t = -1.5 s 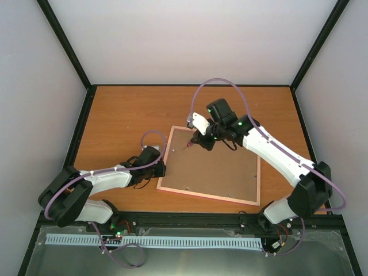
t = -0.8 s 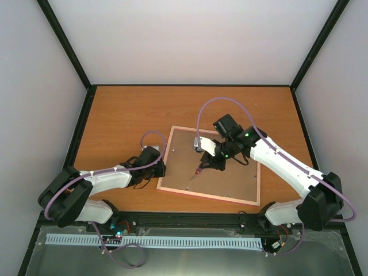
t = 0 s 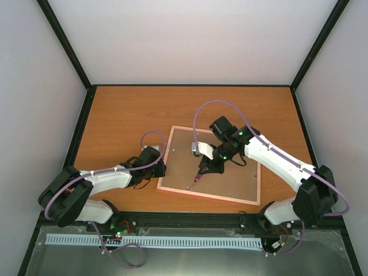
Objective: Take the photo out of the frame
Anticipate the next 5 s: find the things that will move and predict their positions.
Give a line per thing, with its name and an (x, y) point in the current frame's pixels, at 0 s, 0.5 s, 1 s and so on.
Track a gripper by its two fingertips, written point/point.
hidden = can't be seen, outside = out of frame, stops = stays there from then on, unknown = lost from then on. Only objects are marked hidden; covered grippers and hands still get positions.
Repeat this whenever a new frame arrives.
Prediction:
pink wooden picture frame: (212, 163) (212, 163) (213, 162) (213, 162) (213, 161) (213, 155) (212, 146) (214, 144) (219, 144) (226, 146) (228, 147)
purple and red screwdriver: (198, 178) (209, 163) (220, 148) (240, 134) (262, 128) (261, 133) (253, 144) (245, 152) (238, 158) (229, 163) (226, 166)
robot's left gripper: (163, 168)/(166, 168) (163, 168)/(166, 168) (163, 167)/(166, 166) (168, 147)/(177, 147) (187, 197)/(193, 200) (169, 178)/(180, 178) (170, 158)/(180, 156) (184, 162)/(193, 158) (185, 160)/(186, 160) (179, 160)/(179, 160) (181, 156)/(191, 154)
robot's right gripper: (200, 172)/(200, 169) (195, 171)/(196, 168) (198, 161)/(199, 158) (249, 129)/(251, 127) (264, 124)/(267, 122) (263, 130)/(266, 128) (257, 140)/(259, 138) (249, 151)/(251, 149) (246, 155)/(248, 152) (230, 162)/(231, 158) (232, 162)/(233, 159)

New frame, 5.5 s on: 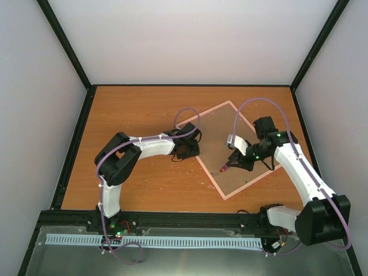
pink wooden picture frame: (228, 147) (228, 146) (228, 146) (228, 146) (224, 148) (208, 152) (197, 152) stops
purple and red screwdriver: (225, 168) (223, 164) (221, 162) (219, 157) (228, 146) (241, 141) (228, 155) (210, 171) (196, 182) (192, 178) (191, 174)
robot's left gripper: (191, 154)/(197, 152) (192, 153)/(196, 152) (193, 153)/(197, 151) (193, 153)/(197, 151) (192, 152)/(196, 151) (169, 145)/(172, 145) (159, 154)/(169, 153) (154, 173)/(162, 172) (156, 175)/(162, 173) stops
robot's right gripper: (228, 164)/(229, 161) (226, 159)/(227, 157) (225, 155)/(227, 153) (219, 154)/(221, 151) (225, 143)/(227, 141) (249, 134)/(252, 133) (236, 147)/(238, 144) (213, 166)/(213, 163) (198, 177)/(197, 174) (192, 168)/(192, 165) (192, 169)/(192, 165)

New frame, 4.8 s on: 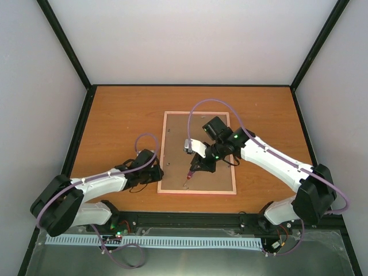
purple and red screwdriver: (190, 175) (191, 174) (189, 176) (191, 177) (192, 176) (193, 174) (192, 172) (196, 167) (215, 153) (229, 158) (231, 159)
robot's right gripper: (191, 169)/(192, 166) (192, 168)/(192, 165) (189, 171)/(190, 168) (191, 171)/(192, 168) (193, 166)/(194, 162) (193, 168)/(194, 165) (190, 166)/(191, 163) (190, 163)/(191, 160) (215, 145)/(217, 142) (230, 155)/(232, 152) (231, 155)/(233, 152)

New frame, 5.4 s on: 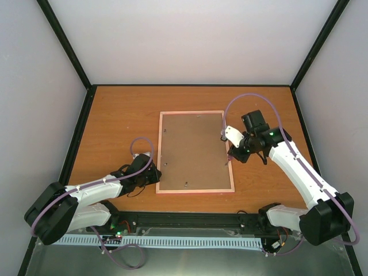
purple and red screwdriver: (230, 157) (229, 155) (229, 147) (228, 135) (227, 126) (227, 126) (228, 125) (227, 124) (227, 124) (227, 122) (223, 123)
robot's right gripper: (230, 152)/(232, 149) (228, 150)/(230, 146) (225, 149)/(226, 146) (228, 129)/(230, 126) (226, 121)/(228, 119) (226, 122)/(228, 120) (228, 120)/(230, 117) stops

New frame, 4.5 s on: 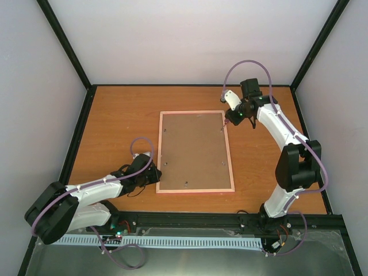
purple and red screwdriver: (227, 121) (223, 123) (233, 119) (244, 132) (235, 142) (233, 134) (232, 128) (226, 126) (222, 123) (223, 118) (209, 159)
robot's left gripper: (157, 174)/(160, 173) (157, 174)/(160, 173) (157, 174)/(160, 173) (153, 174)/(158, 173) (161, 145)/(168, 147) (151, 155)/(161, 153) (149, 172)/(158, 170) (150, 175)/(158, 173) (151, 175)/(157, 174) (153, 161)/(161, 160) (181, 154)/(187, 160)
robot's right gripper: (227, 117)/(229, 114) (225, 119)/(227, 116) (231, 116)/(234, 114) (250, 127)/(253, 125) (236, 142)/(238, 139) (235, 130)/(238, 128) (233, 123)/(235, 121) (227, 121)/(229, 119) (221, 119)/(223, 117) (225, 114)/(228, 111) (214, 155)/(214, 152)

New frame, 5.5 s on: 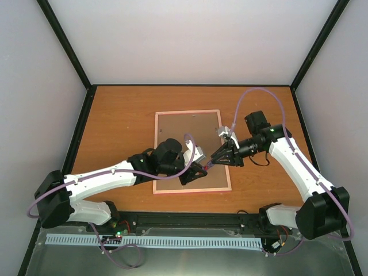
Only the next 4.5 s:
purple and red screwdriver: (208, 166) (194, 161) (142, 157) (136, 162) stops
robot's left gripper: (205, 170)/(206, 174) (195, 161)/(197, 163) (138, 156)/(139, 156) (133, 164)/(139, 162) (132, 155)/(142, 151) (128, 136)/(145, 133) (125, 136)/(144, 136) (136, 136)/(151, 140) stops
robot's right gripper: (212, 161)/(212, 158) (216, 156)/(218, 146) (219, 157)/(224, 146) (218, 157)/(223, 146) (218, 157)/(223, 147) (212, 175)/(215, 163) (215, 188)/(215, 175) (215, 192)/(215, 180) (215, 191)/(215, 182) (215, 193)/(214, 185)

